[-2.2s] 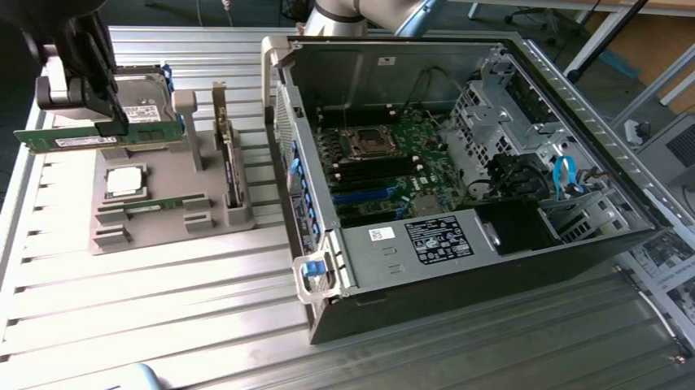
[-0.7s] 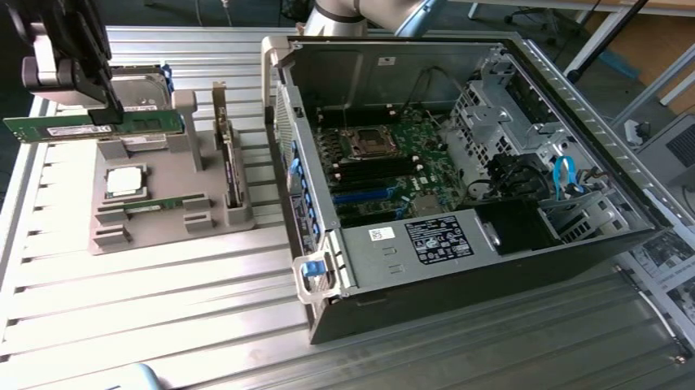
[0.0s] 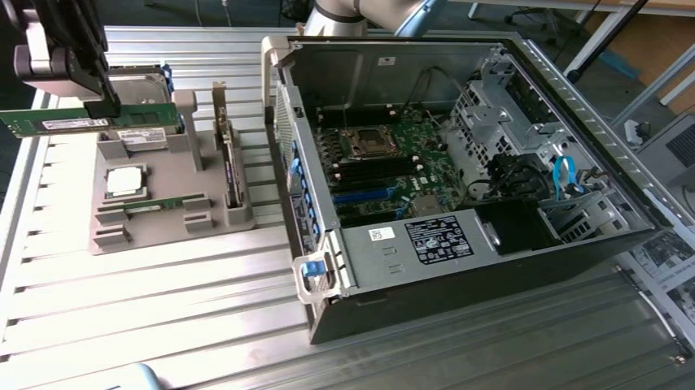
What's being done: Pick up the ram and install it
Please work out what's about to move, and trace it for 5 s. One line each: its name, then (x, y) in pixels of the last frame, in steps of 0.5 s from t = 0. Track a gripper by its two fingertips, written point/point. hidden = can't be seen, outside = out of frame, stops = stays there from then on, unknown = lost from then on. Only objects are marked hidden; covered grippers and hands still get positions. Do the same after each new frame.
green RAM stick: (90, 120) (87, 116) (87, 114) (89, 114) (90, 114) (96, 114) (104, 113) (112, 113) (120, 112) (127, 112) (134, 112)
gripper: (109, 112)/(109, 113) (107, 107)/(107, 109) (107, 107)/(107, 109) (107, 107)/(107, 109) (110, 107)/(110, 109) (118, 107)/(118, 109) (126, 107)/(126, 108) (134, 106)/(133, 108) (141, 106)/(141, 107) (147, 105)/(147, 107) (152, 105)/(152, 107)

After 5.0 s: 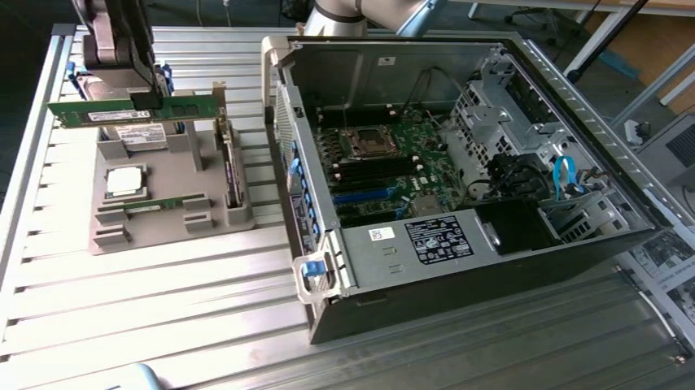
green RAM stick: (134, 112) (141, 111) (148, 111) (154, 110) (158, 110) (162, 109) (167, 109) (171, 109) (176, 109) (181, 109) (187, 108)
gripper: (152, 105)/(152, 107) (158, 105)/(158, 107) (164, 105)/(164, 106) (171, 104)/(171, 106) (175, 104)/(175, 106) (181, 104)/(181, 105) (185, 104)/(185, 105) (189, 104)/(189, 105) (193, 103)/(194, 105) (199, 103)/(199, 105) (205, 103)/(205, 104)

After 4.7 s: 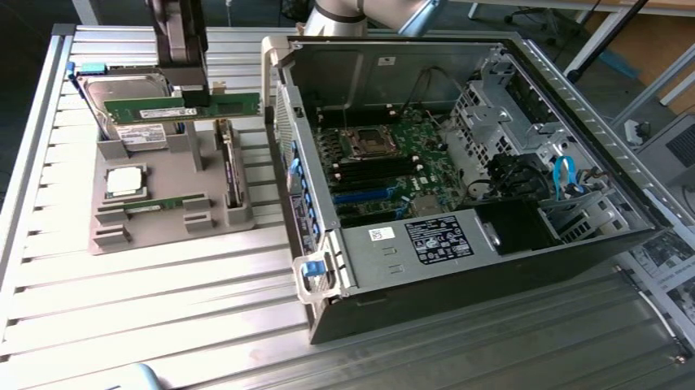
green RAM stick: (184, 108) (189, 108) (195, 108) (201, 108) (205, 108) (210, 107) (215, 107) (220, 107) (226, 106) (231, 106) (236, 106)
gripper: (201, 103)/(202, 105) (207, 103)/(207, 104) (211, 103)/(211, 104) (217, 102)/(217, 104) (221, 102)/(221, 104) (225, 102)/(225, 103) (231, 102)/(231, 103) (236, 101)/(237, 103) (242, 101)/(242, 103) (246, 101)/(246, 102) (250, 101)/(250, 102)

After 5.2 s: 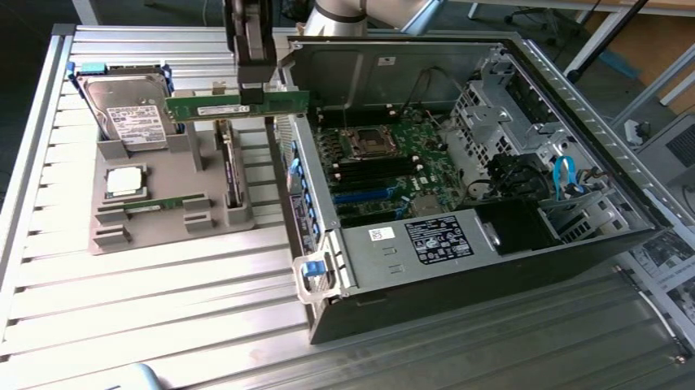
green RAM stick: (238, 106) (242, 105) (247, 105) (252, 105) (257, 105) (262, 105) (267, 104) (272, 104) (277, 104) (280, 104) (284, 104)
gripper: (253, 101)/(253, 102) (257, 100)/(257, 102) (261, 100)/(262, 102) (266, 100)/(266, 101) (271, 100)/(271, 101) (276, 100)/(276, 101) (281, 99)/(281, 101) (285, 99)/(285, 101) (290, 99)/(291, 100) (294, 99)/(294, 100) (298, 98)/(298, 100)

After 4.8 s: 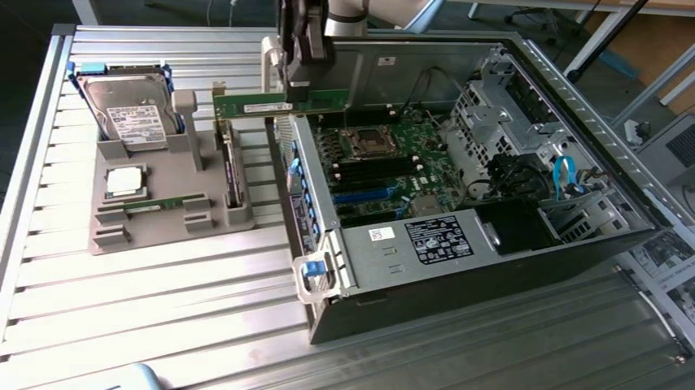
green RAM stick: (282, 104) (287, 104) (292, 104) (296, 103) (301, 103) (306, 103) (312, 103) (317, 103) (321, 103) (327, 102) (332, 102)
gripper: (296, 99)/(297, 100) (301, 98)/(301, 100) (305, 98)/(306, 100) (310, 98)/(311, 99) (315, 98)/(316, 99) (320, 97)/(321, 99) (325, 97)/(326, 99) (330, 97)/(330, 98) (334, 97)/(335, 98) (339, 97)/(340, 98) (344, 96)/(345, 98)

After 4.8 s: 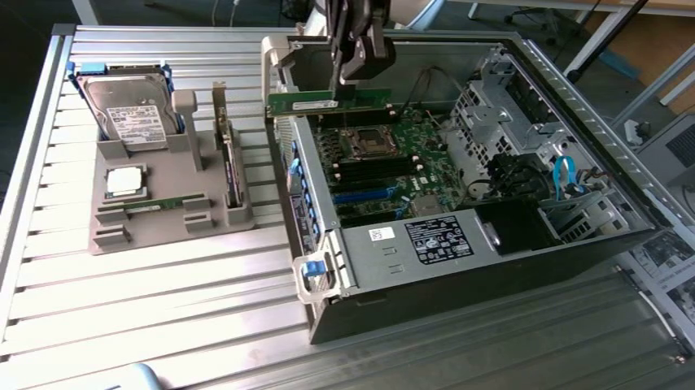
green RAM stick: (330, 102) (336, 102) (341, 102) (346, 102) (352, 101) (357, 101) (362, 101) (367, 101) (372, 101) (377, 100) (383, 100)
gripper: (342, 96)/(343, 98) (348, 96)/(348, 97) (353, 96)/(354, 97) (358, 95)/(359, 97) (363, 95)/(363, 97) (369, 95)/(369, 96) (373, 95)/(374, 96) (378, 94)/(379, 96) (384, 94)/(385, 95) (390, 94)/(390, 95) (395, 94)/(396, 95)

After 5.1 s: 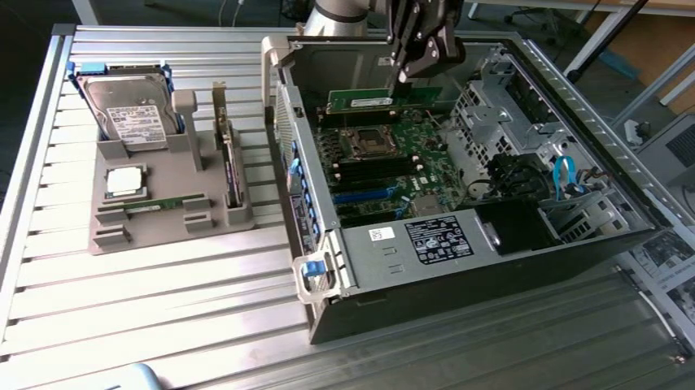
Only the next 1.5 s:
green RAM stick: (384, 100) (389, 100) (394, 100) (399, 100)

